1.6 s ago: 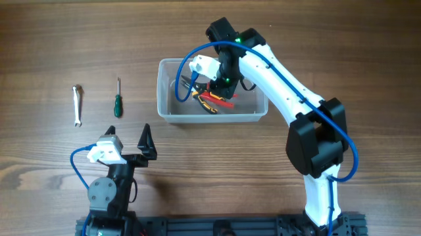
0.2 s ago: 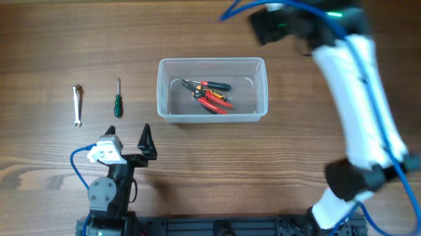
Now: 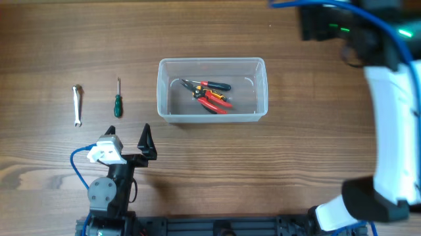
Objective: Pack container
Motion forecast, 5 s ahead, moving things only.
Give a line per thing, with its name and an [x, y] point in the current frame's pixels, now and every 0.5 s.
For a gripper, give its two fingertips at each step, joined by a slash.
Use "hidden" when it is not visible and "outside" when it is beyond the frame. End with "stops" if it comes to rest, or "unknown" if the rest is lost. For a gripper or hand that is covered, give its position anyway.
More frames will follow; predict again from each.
robot's left gripper: [114, 126]/[147, 125] [114, 126]/[147, 125] [114, 126]/[147, 125] [114, 126]/[147, 125] [114, 126]/[147, 125] [123, 126]/[154, 127] [128, 127]/[160, 130] [100, 111]/[137, 106] [61, 114]/[96, 97] [49, 106]/[86, 96] [39, 88]/[76, 83]
robot's right gripper: [311, 16]/[359, 6] [379, 44]/outside [357, 71]/[398, 81] [364, 98]/[398, 116] stops

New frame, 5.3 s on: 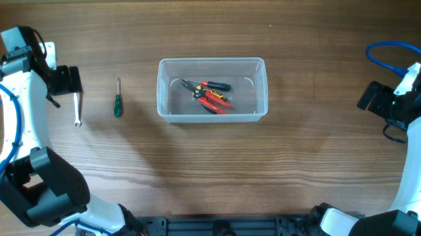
robot's left gripper: [39, 90]/[76, 85] [45, 92]/[78, 87] [54, 100]/[84, 94] [54, 89]/[86, 85] [58, 93]/[88, 88] [68, 97]/[97, 94] [66, 104]/[95, 100] [66, 102]/[93, 99] [71, 100]/[88, 99] [76, 99]/[82, 99] [79, 99]/[79, 98]

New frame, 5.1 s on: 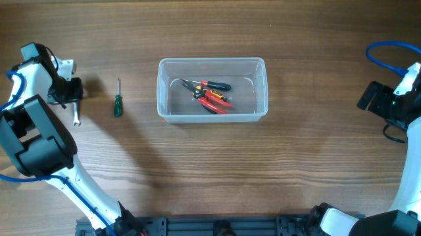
silver wrench: [76, 104] [86, 64] [173, 48] [197, 69] [199, 89] stops
robot's left gripper: [78, 98]/[79, 98] [90, 53]/[90, 53] [186, 49]/[186, 49] [202, 69]/[202, 69] [208, 82]/[208, 83] [205, 80]/[213, 88] [170, 19]/[198, 38] [109, 50]/[142, 53] [67, 93]/[102, 83] [80, 96]/[112, 91] [106, 90]/[135, 91]

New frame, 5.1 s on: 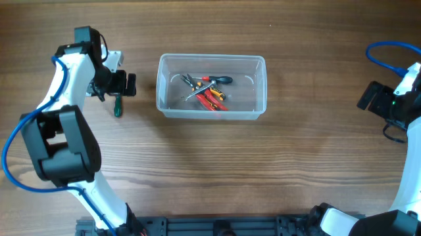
green screwdriver: [118, 99] [118, 99] [118, 99] [118, 99] [118, 99] [118, 99] [118, 99] [118, 99] [118, 99] [122, 76] [127, 47]
robot's left gripper: [107, 92]/[136, 93] [99, 98]/[128, 97] [103, 107]/[131, 104] [108, 103]/[136, 101] [107, 106]/[135, 104] [106, 105]/[134, 104] [112, 103]/[127, 102] [116, 103]/[124, 103] [119, 103]/[121, 103] [116, 91]/[117, 91] [117, 47]/[117, 47]

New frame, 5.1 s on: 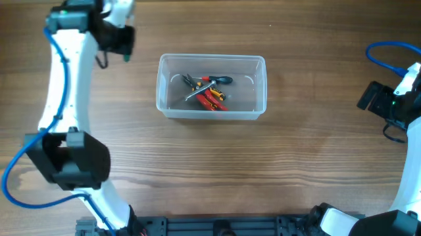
green screwdriver: [128, 41] [205, 62] [214, 85] [228, 89] [242, 92] [250, 94] stops
robot's left gripper: [130, 44]/[131, 44] [205, 62]/[205, 62] [212, 88]/[212, 88] [211, 90]/[214, 92] [206, 77]/[219, 90] [90, 24]/[130, 34] [59, 114]/[112, 123] [98, 149]/[140, 153] [86, 94]/[129, 104] [96, 109]/[138, 114] [96, 125]/[133, 123]

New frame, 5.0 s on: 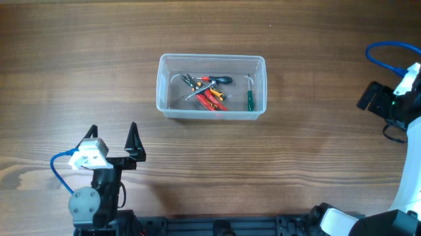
robot's right gripper: [363, 99]/[397, 116] [363, 99]/[397, 116] [363, 99]/[397, 116] [363, 99]/[397, 116] [364, 98]/[398, 116] [370, 94]/[407, 112] [359, 69]/[402, 80] [324, 103]/[364, 103] [313, 114]/[353, 112] [295, 122]/[331, 119] [294, 123]/[330, 119]

